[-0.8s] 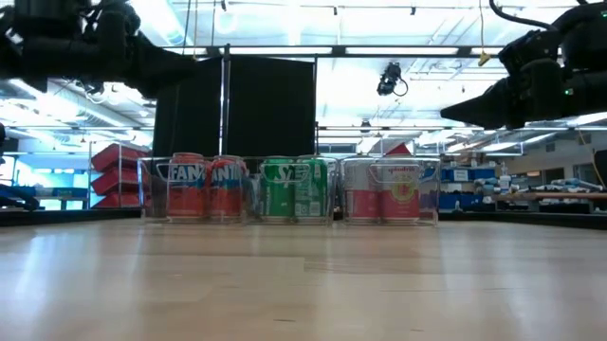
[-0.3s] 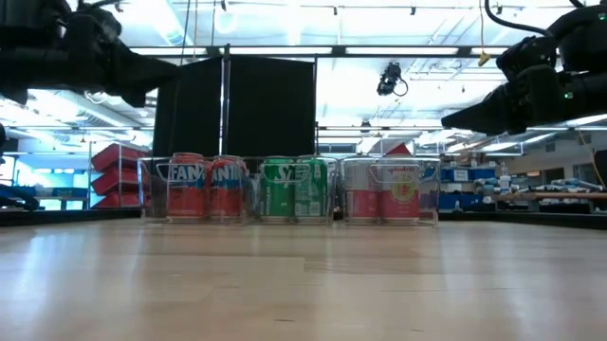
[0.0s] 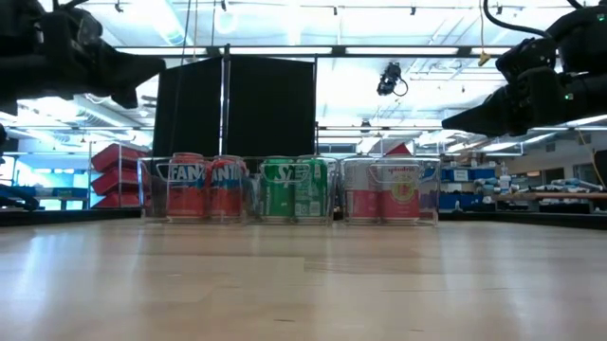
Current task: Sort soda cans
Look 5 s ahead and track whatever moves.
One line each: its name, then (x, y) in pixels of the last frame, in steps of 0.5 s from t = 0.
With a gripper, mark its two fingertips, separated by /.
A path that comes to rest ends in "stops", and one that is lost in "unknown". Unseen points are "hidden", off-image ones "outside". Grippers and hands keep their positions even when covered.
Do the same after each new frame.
robot's left gripper: (166, 64)/(166, 64) (160, 57)/(160, 57) (157, 64)/(157, 64) (156, 78)/(156, 78) (156, 55)/(155, 55) (154, 47)/(154, 47) (157, 64)/(156, 64) (161, 84)/(161, 83) stops
robot's right gripper: (443, 125)/(443, 125) (447, 126)/(447, 126) (458, 101)/(458, 101) (460, 109)/(460, 109) (465, 104)/(465, 104) (461, 95)/(461, 95) (461, 115)/(461, 115) (458, 123)/(458, 123) stops

